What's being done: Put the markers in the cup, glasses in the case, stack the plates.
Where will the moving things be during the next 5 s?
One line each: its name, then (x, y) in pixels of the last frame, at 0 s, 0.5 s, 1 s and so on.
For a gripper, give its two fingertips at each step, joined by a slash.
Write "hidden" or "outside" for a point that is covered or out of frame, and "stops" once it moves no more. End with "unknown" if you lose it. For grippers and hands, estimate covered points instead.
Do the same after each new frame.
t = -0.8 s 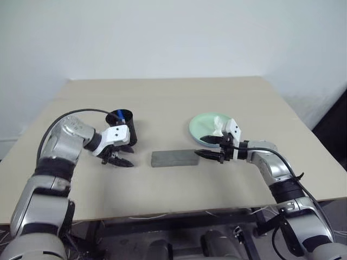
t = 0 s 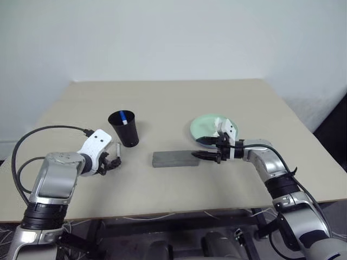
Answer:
white marker with black tip: (118, 153) (118, 153) (118, 153) (121, 152) (113, 150) (108, 125) (107, 87) hidden hidden hidden hidden
black cup: (124, 128) (124, 128) (124, 128) (133, 128) stops
left gripper: (107, 154)/(121, 160) (110, 153)/(126, 157) (112, 154)/(126, 158) (115, 155)/(122, 157) (109, 153)/(115, 155) (105, 130)/(110, 131) (105, 93)/(111, 93) (114, 92)/(124, 93) (117, 96)/(130, 98) (119, 97)/(135, 99) (115, 91)/(131, 95)

